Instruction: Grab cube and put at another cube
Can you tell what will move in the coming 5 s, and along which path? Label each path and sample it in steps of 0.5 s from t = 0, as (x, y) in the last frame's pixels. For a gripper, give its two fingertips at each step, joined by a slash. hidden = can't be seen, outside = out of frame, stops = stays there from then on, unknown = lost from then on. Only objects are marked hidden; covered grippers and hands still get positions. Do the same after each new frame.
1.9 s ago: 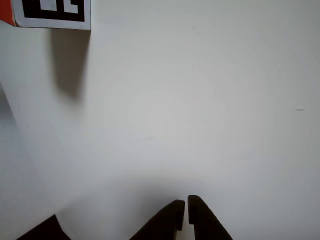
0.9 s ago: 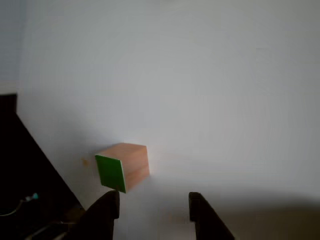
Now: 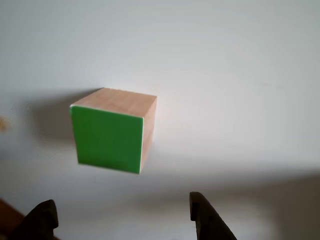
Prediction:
wooden cube with green top: (117, 128) (125, 148) (133, 169) (137, 184) (137, 197) (138, 204) stops
black robot gripper: (50, 200)/(194, 193) (50, 200)/(194, 193) (50, 200)/(194, 193) (59, 199)/(194, 193) (73, 199)/(194, 193) (82, 198)/(194, 193) stops

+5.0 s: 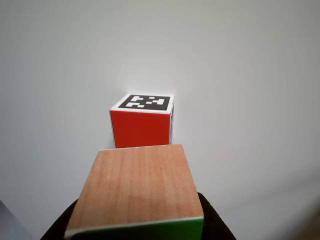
wooden cube with green top: (138, 203) (138, 203) (138, 203) (138, 203) (138, 203) (137, 203) (133, 187) (118, 126) (102, 64) (87, 2) hidden
black robot gripper: (82, 197)/(194, 193) (82, 197)/(194, 193) (82, 197)/(194, 193) (82, 197)/(194, 193) (82, 197)/(194, 192) (82, 197)/(194, 192) (51, 200)/(194, 191) (92, 199)/(193, 193) (132, 199)/(193, 195) (172, 199)/(192, 196) (182, 201)/(192, 196)

